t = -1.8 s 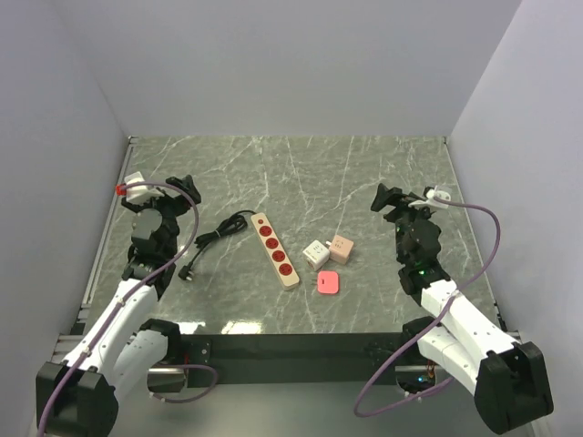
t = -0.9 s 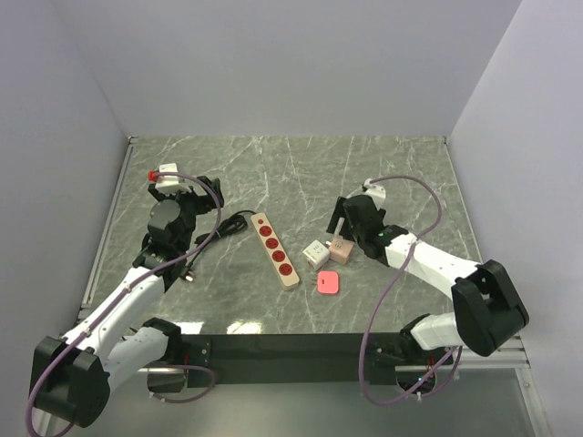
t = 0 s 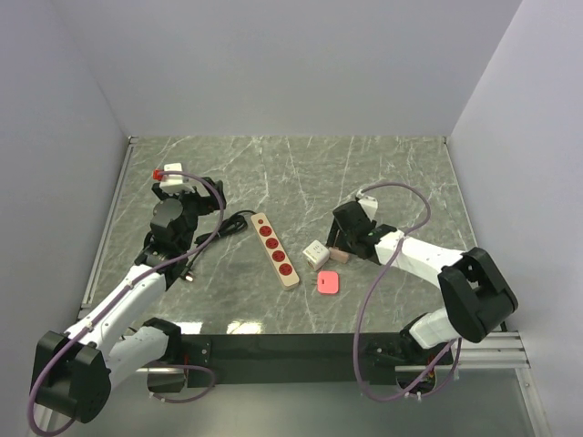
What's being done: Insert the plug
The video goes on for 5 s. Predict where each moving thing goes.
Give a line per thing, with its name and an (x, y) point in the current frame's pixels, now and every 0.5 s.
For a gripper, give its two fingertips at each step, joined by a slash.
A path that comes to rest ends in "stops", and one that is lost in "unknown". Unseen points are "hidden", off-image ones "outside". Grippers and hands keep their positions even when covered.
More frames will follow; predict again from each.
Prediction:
peach cube plug adapter: (341, 249) (339, 233) (308, 215) (295, 198) (289, 198) (283, 205) (279, 211) (281, 215) stops
robot's left gripper: (188, 185)/(220, 181) (204, 184)/(234, 186) (238, 189)/(261, 199) (252, 192)/(270, 207) (260, 200)/(276, 221) (267, 200)/(284, 224) (270, 202)/(290, 225) (271, 199)/(292, 223) (279, 205)/(293, 223) (280, 203)/(295, 221) (285, 218)/(296, 235)
robot's right gripper: (332, 240)/(352, 245) (328, 225)/(349, 226) (298, 207)/(315, 195) (288, 202)/(305, 190) (287, 191)/(302, 183) (280, 201)/(290, 193) (276, 205)/(284, 198) (275, 210)/(283, 203) (274, 213)/(282, 206) (274, 207)/(284, 201) (293, 181)/(307, 171)

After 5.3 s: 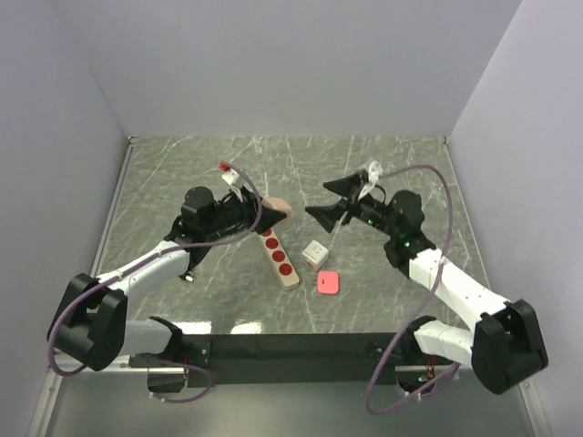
peach cube plug adapter: (277, 212) (285, 210) (286, 220) (287, 224) (288, 228) (291, 227) (296, 226) (295, 235) (299, 248) (304, 258) (309, 269)
robot's left gripper: (275, 205)/(286, 214) (288, 203)/(289, 208) (295, 219)/(292, 216) (295, 222)/(291, 219) (297, 227)/(293, 224) (297, 228)/(293, 226) (279, 205)/(281, 216) (245, 207)/(262, 207) (244, 224)/(262, 221) (245, 230)/(264, 226) (246, 233)/(265, 229)
robot's right gripper: (306, 207)/(322, 184) (300, 227)/(319, 198) (291, 239)/(307, 204) (284, 243)/(297, 207) (285, 244)/(296, 210) (286, 243)/(294, 218) (295, 231)/(307, 208) (291, 237)/(304, 219) (299, 262)/(312, 246) (300, 266)/(314, 252) (303, 276)/(318, 263)

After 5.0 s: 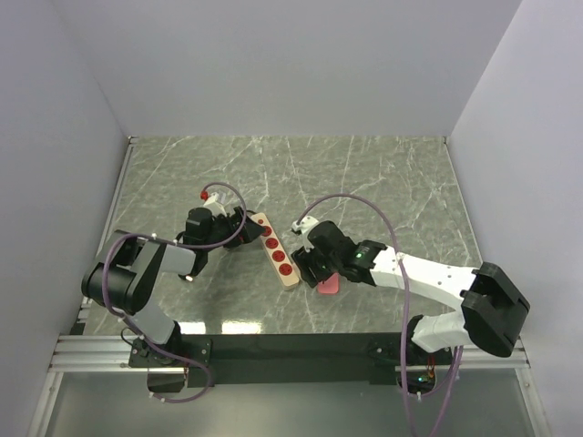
peach cube plug adapter: (309, 269) (298, 274) (280, 283) (268, 282) (265, 277) (262, 280) (258, 281) (256, 281) (254, 281) stops
beige power strip with red sockets: (275, 250) (270, 253) (260, 258) (255, 262) stops
robot's left gripper: (246, 233)/(265, 229) (248, 230)/(266, 226) (247, 228)/(266, 226) (250, 229)/(268, 230) (252, 234)/(269, 237) (255, 237)/(270, 239) stops
robot's right gripper: (303, 276)/(318, 263) (297, 280)/(312, 267) (274, 296)/(285, 281) (266, 288)/(274, 269) (267, 290)/(273, 270) (266, 291)/(270, 271) (263, 292)/(266, 273) (261, 293)/(264, 273) (259, 292)/(262, 272) (258, 291)/(260, 271) (254, 291)/(257, 271)

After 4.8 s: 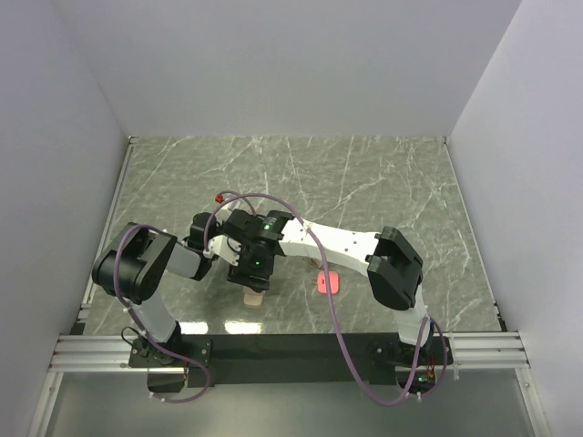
peach cube plug adapter: (253, 281) (248, 280) (250, 281) (249, 281) (250, 282) (250, 283) (251, 285) (250, 288) (245, 291) (241, 294) (239, 295)
beige power strip with red sockets: (258, 265) (258, 265) (258, 265) (260, 265) (261, 265) (261, 267) (262, 269) (263, 273) (261, 276) (258, 280) (258, 281)
robot's right gripper: (257, 291)/(259, 272) (248, 291)/(251, 271) (248, 291)/(253, 271) (247, 292)/(253, 272) (247, 293)/(254, 273) (247, 295)/(255, 275) (247, 298)/(257, 280) (246, 302)/(258, 285) (241, 304)/(254, 287) (235, 309)/(250, 292) (232, 310)/(248, 295)

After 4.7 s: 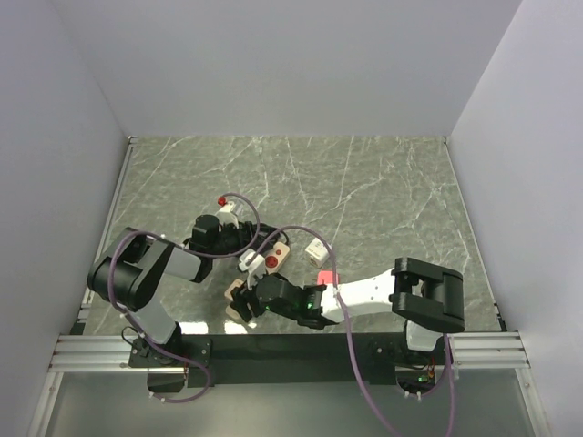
peach cube plug adapter: (240, 295) (238, 296) (237, 296) (238, 297) (240, 298) (242, 296) (250, 283) (260, 268) stops
beige power strip with red sockets: (258, 280) (257, 282) (257, 283) (257, 283) (258, 283) (260, 281) (269, 272) (279, 262) stops
robot's left gripper: (258, 242)/(272, 245) (247, 232)/(264, 236) (236, 252)/(254, 253) (233, 257)/(252, 256) (233, 259)/(252, 257) (232, 255)/(255, 253) (227, 248)/(250, 246) (231, 253)/(253, 251) (242, 251)/(253, 249) (251, 249)/(252, 249) (255, 246)/(255, 246)
robot's right gripper: (234, 310)/(249, 294) (231, 311)/(247, 296) (231, 312)/(248, 297) (232, 310)/(250, 297) (234, 306)/(252, 294) (241, 303)/(261, 294) (247, 284)/(267, 278) (253, 273)/(274, 268) (253, 274)/(274, 269) (252, 275)/(274, 270) (251, 279)/(274, 274)

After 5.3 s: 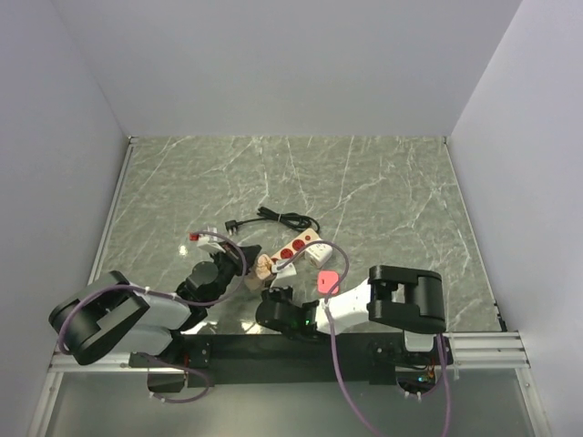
white cube plug adapter: (319, 252) (319, 252) (320, 253) (320, 253) (320, 253) (320, 253) (321, 252) (319, 247) (316, 239) (300, 271) (295, 276)
robot's left gripper: (260, 246)/(260, 246) (259, 250)/(259, 250) (240, 263)/(257, 261) (232, 256)/(254, 255) (255, 235)/(279, 241) (252, 226)/(275, 233) (250, 225)/(272, 232) (255, 226)/(275, 237) (267, 231)/(278, 258) (277, 245)/(281, 273) (288, 257)/(287, 285)
robot's right gripper: (267, 295)/(267, 295) (292, 291)/(292, 291) (315, 256)/(328, 254) (316, 256)/(339, 254) (316, 253)/(344, 250) (308, 256)/(335, 250) (309, 257)/(332, 249) (307, 245)/(328, 237) (309, 244)/(325, 234) (298, 281)/(303, 267) (297, 284)/(299, 271)

